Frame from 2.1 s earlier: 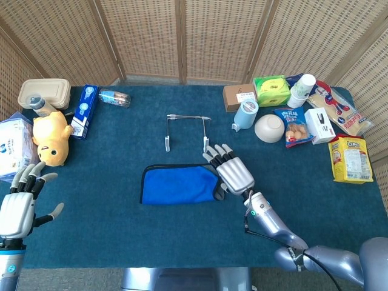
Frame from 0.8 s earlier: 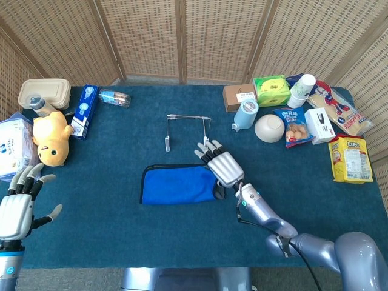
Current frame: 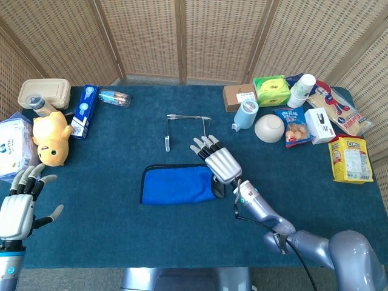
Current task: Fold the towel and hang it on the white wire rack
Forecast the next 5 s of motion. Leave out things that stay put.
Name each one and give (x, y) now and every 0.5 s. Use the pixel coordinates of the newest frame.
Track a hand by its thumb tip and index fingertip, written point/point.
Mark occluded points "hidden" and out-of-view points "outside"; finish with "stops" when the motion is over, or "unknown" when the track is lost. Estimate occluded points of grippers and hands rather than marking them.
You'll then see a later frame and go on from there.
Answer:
right robot hand: (215, 177)/(191, 147) (215, 173)/(190, 142) (221, 172)/(197, 145) (225, 168)/(204, 143) (229, 171)/(208, 143) (221, 188)/(198, 158) (212, 196)/(187, 167) (214, 193)/(190, 165) (224, 189)/(199, 162) (228, 188)/(205, 160) (235, 182)/(216, 149)

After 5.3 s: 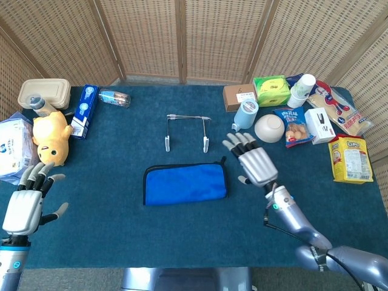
left robot hand: (67, 204)/(64, 176) (67, 205)/(66, 179) (68, 204)/(69, 179) (93, 196)/(96, 173) (119, 197)/(126, 175) (129, 191)/(137, 170) (134, 184)/(143, 165) (141, 182)/(150, 164) (146, 181)/(154, 164) (149, 180)/(156, 164) (150, 179)/(157, 165)
right robot hand: (239, 178)/(223, 142) (269, 185)/(260, 146) (296, 195)/(295, 155) (304, 201)/(305, 160) (305, 204)/(308, 163) (308, 206)/(312, 165) (311, 207)/(317, 165) (314, 207)/(321, 166) (318, 208)/(327, 167) (320, 209)/(329, 168) (322, 210)/(332, 169)

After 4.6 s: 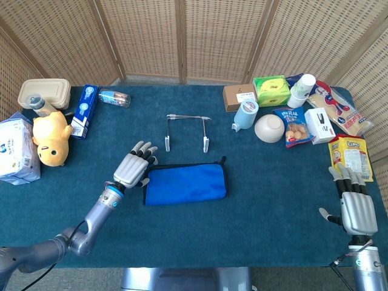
left robot hand: (149, 179)/(156, 164) (151, 179)/(157, 166) (152, 179)/(158, 168) (152, 177)/(156, 170) (151, 175)/(153, 170) (151, 173)/(153, 169) (150, 173)/(157, 157) (146, 180)/(156, 161) (147, 187)/(157, 168) (146, 191)/(158, 172) (139, 192)/(151, 172)
right robot hand: (320, 209)/(330, 168) (322, 210)/(333, 169) (324, 211)/(336, 170) (326, 212)/(339, 171) (328, 212)/(341, 171) (329, 213)/(344, 172) stops

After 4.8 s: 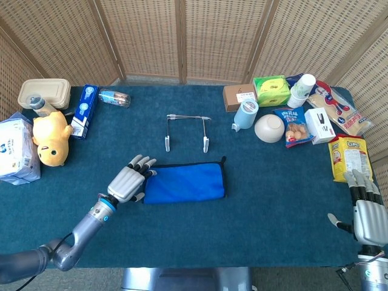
left robot hand: (144, 194)/(156, 174) (132, 189)/(144, 168) (134, 189)/(149, 170) (143, 189)/(160, 170) (147, 188)/(166, 168) (155, 186)/(166, 171) (157, 183)/(160, 178) (156, 182)/(158, 177) (155, 183)/(163, 174) (156, 183)/(166, 172) (157, 182)/(161, 176)
right robot hand: (329, 215)/(344, 173) (329, 214)/(344, 172) (328, 214)/(345, 173) (331, 215)/(348, 173) (334, 216)/(350, 174) (334, 217)/(352, 175) (336, 216)/(354, 175) (338, 216)/(359, 175) (339, 217)/(360, 175) (341, 217)/(363, 176) (345, 218)/(368, 177)

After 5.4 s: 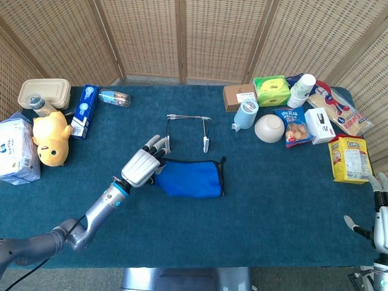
blue towel: (189, 178) (171, 162) (176, 137) (185, 132) (188, 122) (189, 117) (190, 118) (189, 119) (189, 122) (189, 128) (189, 128)
left robot hand: (154, 178)/(157, 173) (155, 161)/(157, 152) (162, 138)/(161, 128) (175, 124)/(172, 116) (179, 111)/(176, 103) (180, 101)/(177, 94) (182, 103)/(179, 96) (180, 106)/(181, 78) (178, 103)/(181, 60) (179, 105)/(181, 61) (152, 135)/(153, 88)
right robot hand: (345, 216)/(369, 176) (343, 217)/(367, 176) (345, 218)/(368, 178) (350, 221)/(376, 182) (354, 224)/(384, 185) (358, 226)/(387, 188) (361, 228)/(387, 189) (362, 229)/(387, 190) (362, 228)/(387, 188) (361, 224)/(387, 183) (352, 214)/(376, 172)

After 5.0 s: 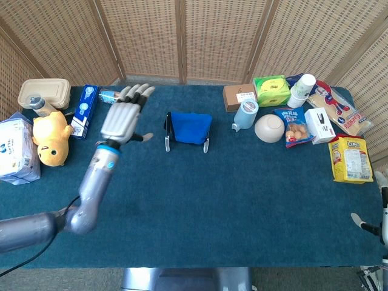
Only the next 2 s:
left robot hand: (152, 135)/(153, 88) (97, 179)/(92, 135) (56, 222)/(47, 186) (47, 244)/(36, 209) (43, 242)/(31, 209)
right robot hand: (352, 214)/(376, 172) (341, 208)/(358, 165) (324, 211)/(335, 170) (318, 212)/(327, 172) (319, 213)/(328, 173)

